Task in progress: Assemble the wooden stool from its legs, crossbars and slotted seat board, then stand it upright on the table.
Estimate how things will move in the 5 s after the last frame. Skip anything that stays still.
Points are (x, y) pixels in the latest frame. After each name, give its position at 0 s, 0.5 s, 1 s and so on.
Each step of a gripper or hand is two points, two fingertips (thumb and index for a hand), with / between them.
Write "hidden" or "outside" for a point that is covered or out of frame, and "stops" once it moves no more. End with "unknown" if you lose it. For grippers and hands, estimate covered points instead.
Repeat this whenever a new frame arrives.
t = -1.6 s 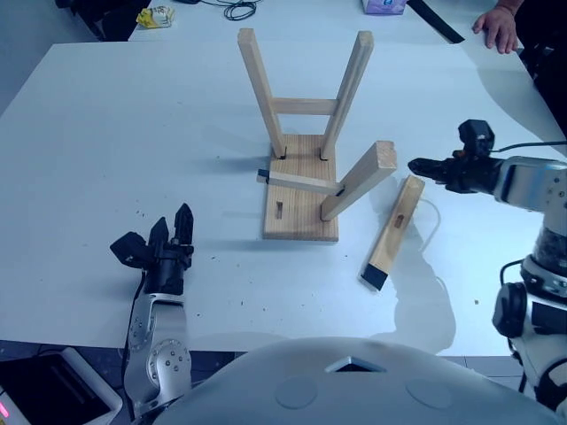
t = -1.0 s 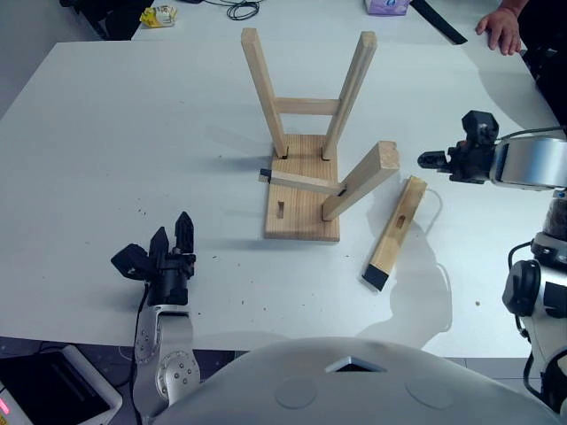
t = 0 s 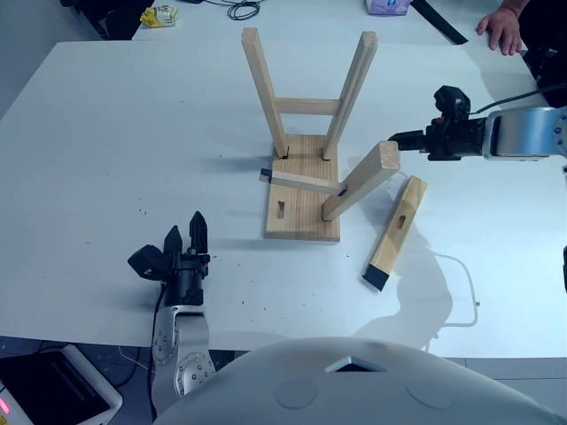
wooden leg with black tip: (395, 232) (395, 232) (395, 232) (395, 232) (405, 214) (418, 201) (423, 200) (423, 200) (423, 200) (423, 200) (430, 193)
left gripper: (175, 225)/(198, 211) (175, 225)/(196, 211) (174, 226)/(195, 211) (175, 216)/(196, 204) (175, 206)/(197, 195) (177, 202)/(198, 191) (178, 202)/(199, 190) (177, 202)/(198, 190) (176, 199)/(197, 187) (180, 193)/(201, 182) (167, 192)/(189, 180)
right gripper: (390, 138)/(388, 143) (397, 164)/(408, 181) (404, 191)/(428, 219) (391, 233)/(417, 265) (389, 231)/(410, 262) (413, 211)/(435, 241) (415, 178)/(420, 207) (411, 152)/(402, 174) (418, 171)/(417, 185) (413, 201)/(417, 218) (423, 205)/(431, 219)

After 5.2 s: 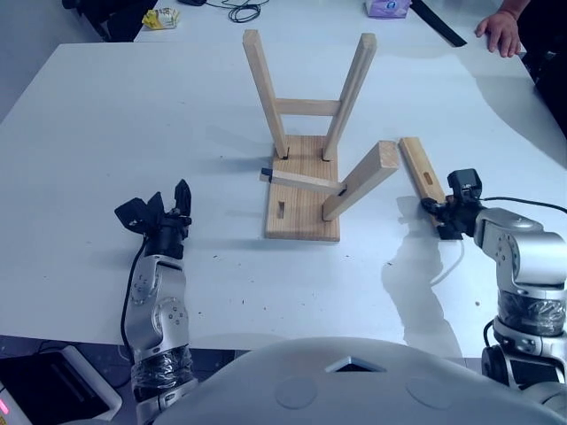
wooden leg with black tip: (430, 188) (478, 32) (410, 11) (356, 39) (328, 60) (316, 57) (295, 57) (271, 61) (247, 64) (216, 124) (243, 159)
left gripper: (159, 191)/(183, 179) (115, 137)/(139, 120) (185, 23)/(214, 20) (271, 6)/(283, 16) (288, 1)/(311, 14) (267, 0)/(294, 2) (257, 13)/(283, 20) (251, 30)/(275, 46) (245, 46)/(268, 71) (229, 114)/(237, 138) (253, 147)/(260, 171)
right gripper: (423, 200)/(432, 213) (485, 64)/(459, 55) (413, 11)/(385, 9) (368, 27)/(344, 50) (345, 53)/(329, 90) (335, 51)/(323, 90) (334, 50)/(325, 93) (334, 51)/(329, 98) (335, 52)/(333, 103) (440, 0)/(417, 33) (455, 0)/(431, 19)
human hand: (478, 35)/(492, 50) (481, 34)/(494, 49) outside (483, 34)/(505, 52) (480, 32)/(496, 48) (479, 31)/(493, 45) stops

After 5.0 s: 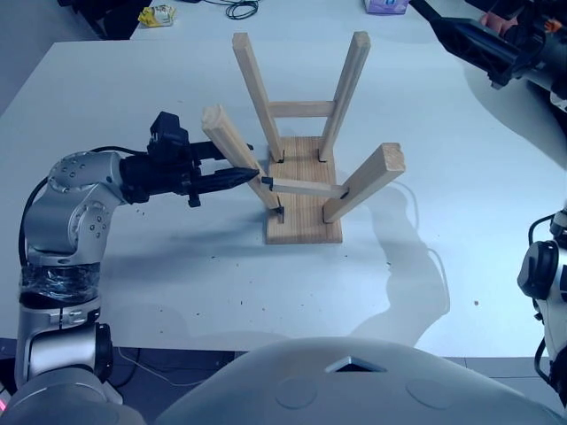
wooden leg with black tip: (243, 159) (245, 177) (248, 191) (252, 196) (257, 200) (260, 203) (265, 200) (264, 193) (251, 195) (250, 193) (254, 187)
wooden stool frame: (315, 158) (328, 161) (339, 164) (340, 164) (340, 164) (341, 164) (342, 163) (339, 160) (327, 169) (324, 169) (324, 164)
left gripper: (253, 147)/(260, 171) (256, 164)/(262, 190) (259, 179)/(264, 206) (264, 183)/(270, 210) (268, 187)/(274, 215) (273, 191)/(278, 220) (278, 189)/(281, 218) (278, 183)/(280, 211) (267, 186)/(267, 214) (267, 184)/(267, 211) (270, 178)/(271, 204)
right gripper: (455, 0)/(431, 19) (453, 0)/(428, 12) (454, 0)/(427, 5) (462, 0)/(435, 5) (470, 0)/(442, 7) (470, 0)/(444, 18) (469, 1)/(443, 31) (463, 14)/(436, 48) (456, 48)/(427, 81) (459, 54)/(426, 84) (466, 23)/(428, 50)
human hand: (480, 27)/(493, 42) (485, 23)/(497, 40) (489, 19)/(501, 37) (490, 18)/(502, 36) (489, 18)/(502, 36) (483, 23)/(497, 41) (482, 30)/(493, 43) stops

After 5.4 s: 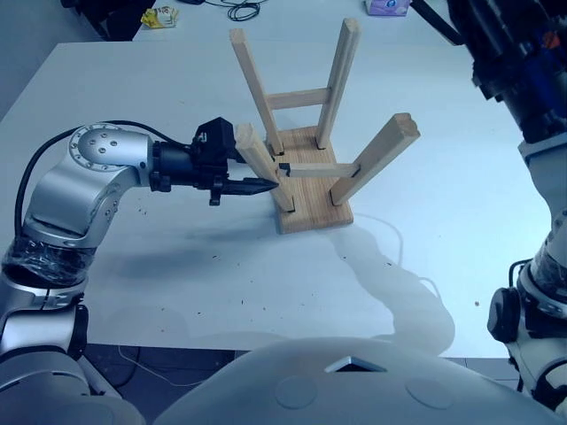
wooden leg with black tip: (264, 168) (273, 166) (277, 161) (278, 156) (282, 151) (290, 146) (297, 143) (291, 146) (287, 148) stops
wooden stool frame: (321, 145) (321, 142) (316, 135) (315, 131) (317, 129) (321, 129) (324, 129) (321, 128) stops
left gripper: (275, 160)/(279, 184) (283, 154)/(290, 182) (283, 153)/(293, 176) (285, 148)/(294, 170) (288, 143)/(296, 164) (296, 139)/(302, 160) (303, 137)/(308, 157) (295, 140)/(302, 162) (289, 142)/(297, 162) (271, 146)/(286, 156) (253, 150)/(274, 150)
right gripper: (478, 0)/(440, 0) (385, 0)/(359, 0) (333, 120)/(325, 122) (317, 138)/(312, 141) (313, 133)/(308, 136) (312, 130)/(308, 133) (311, 129)/(307, 132) (386, 17)/(378, 21) (460, 53)/(455, 57) (433, 73)/(428, 77) (405, 93)/(400, 96)

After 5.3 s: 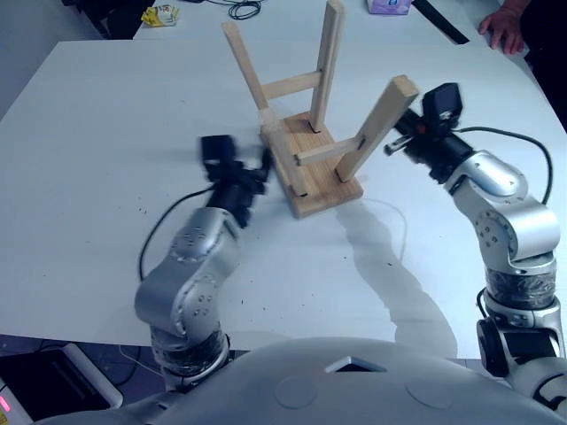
wooden leg with black tip: (283, 151) (264, 154) (245, 157) (259, 161) (252, 161) (252, 161) (252, 161) (252, 164) (249, 163) (246, 161) (244, 157)
wooden stool frame: (318, 128) (315, 137) (312, 145) (317, 144) (313, 144) (313, 144) (313, 144) (315, 147) (315, 147) (313, 144) (313, 142)
left gripper: (242, 152)/(268, 146) (191, 145)/(218, 134) (140, 137)/(167, 122) (186, 126)/(213, 115) (102, 49)/(137, 34) (120, 27)/(155, 18) (138, 4)/(174, 3) (226, 39)/(242, 39) (233, 74)/(238, 74) (174, 101)/(179, 100) (164, 104)/(169, 103)
right gripper: (388, 104)/(384, 108) (403, 119)/(398, 122) (417, 134)/(412, 135) (402, 108)/(397, 112) (476, 3)/(469, 5) (443, 1)/(435, 3) (410, 0)/(401, 0) (355, 45)/(349, 48) (357, 79)/(353, 83) (401, 98)/(396, 101) (410, 113)/(405, 115)
human hand: (481, 32)/(493, 49) (480, 32)/(490, 47) (478, 32)/(487, 46) (478, 32)/(488, 47) (479, 31)/(489, 46) outside outside (481, 44)/(492, 57) (481, 41)/(492, 54) (481, 37)/(492, 50) (482, 34)/(493, 47)

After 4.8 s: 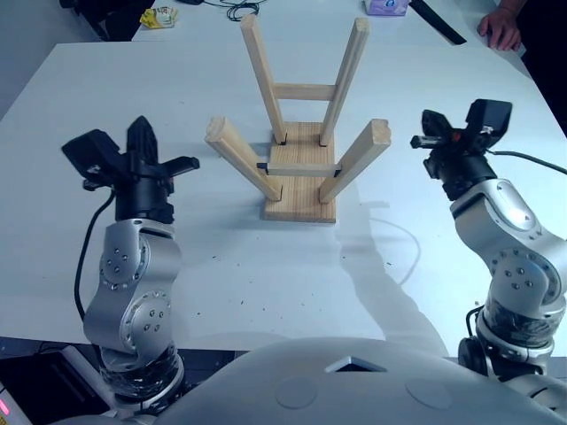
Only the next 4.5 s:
wooden leg with black tip: (244, 159) (245, 154) (260, 160) (254, 165) (254, 167) (257, 167) (264, 170) (265, 170) (254, 167) (240, 164)
wooden stool frame: (313, 142) (315, 143) (322, 142) (320, 148) (321, 151) (323, 151) (326, 148) (327, 148) (322, 151) (317, 156)
left gripper: (139, 117)/(144, 116) (201, 84)/(206, 83) (227, 99)/(232, 98) (196, 28)/(204, 28) (211, 19)/(219, 20) (256, 51)/(261, 52) (91, 9)/(98, 9) (200, 173)/(204, 174) (235, 203)/(239, 206) (235, 187)/(238, 190)
right gripper: (427, 110)/(423, 112) (384, 117)/(379, 120) (400, 93)/(396, 96) (396, 27)/(389, 27) (368, 30)/(361, 32) (323, 80)/(320, 85) (419, 30)/(414, 35) (389, 128)/(386, 132) (354, 178)/(353, 181) (327, 206)/(325, 210)
human hand: (481, 34)/(493, 47) (484, 35)/(494, 48) (481, 32)/(490, 45) (480, 24)/(491, 39) (480, 21)/(491, 37) (478, 21)/(489, 36) stops

